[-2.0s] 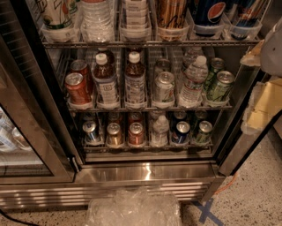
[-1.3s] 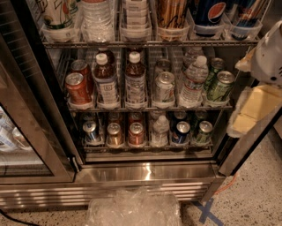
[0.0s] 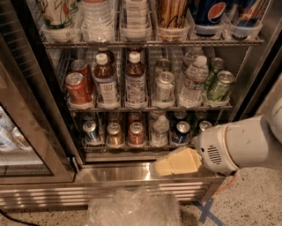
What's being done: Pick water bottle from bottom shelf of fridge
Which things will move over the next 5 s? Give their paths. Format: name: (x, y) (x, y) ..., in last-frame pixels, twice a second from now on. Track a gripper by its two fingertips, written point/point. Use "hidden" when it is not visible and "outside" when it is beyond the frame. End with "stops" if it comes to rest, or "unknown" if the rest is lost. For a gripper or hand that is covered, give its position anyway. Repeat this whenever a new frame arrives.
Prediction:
robot gripper with yellow fingers: (151, 169)/(193, 140) (146, 167)/(188, 143) (142, 164)/(184, 149) (142, 159)/(184, 154) (140, 148)/(184, 148) (136, 142)/(182, 144) (136, 142)/(183, 144) (114, 154)/(163, 144) (111, 155)/(161, 145) (123, 148)/(171, 145) (132, 143)/(180, 145)

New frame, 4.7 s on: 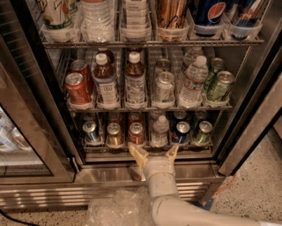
robot gripper with yellow fingers: (130, 145)/(177, 144) (133, 142)/(181, 145) (138, 140)/(182, 143) (144, 137)/(182, 140) (149, 135)/(181, 137) (148, 134)/(177, 136) (146, 132)/(174, 134) (146, 131)/(172, 133) (147, 129)/(172, 130) (149, 127)/(173, 128) (151, 125)/(173, 127)

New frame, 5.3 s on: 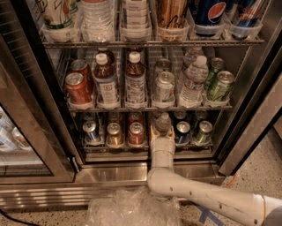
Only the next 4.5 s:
clear water bottle: (162, 127) (162, 126) (163, 126) (167, 126) (170, 126) (173, 126) (173, 126) (168, 128) (167, 135) (167, 139)
clear water bottle: (156, 121) (156, 121) (156, 121) (157, 123) (157, 125) (157, 127) (156, 128) (154, 127) (157, 130) (160, 131)
robot gripper with yellow fingers: (152, 124)/(172, 126) (152, 124)/(172, 125) (153, 123)/(173, 124) (156, 122)/(177, 125) (160, 122)/(180, 125) (162, 122)/(183, 126) (162, 123)/(183, 127) (156, 126)/(177, 130) (154, 134)/(176, 138) (153, 139)/(176, 144)

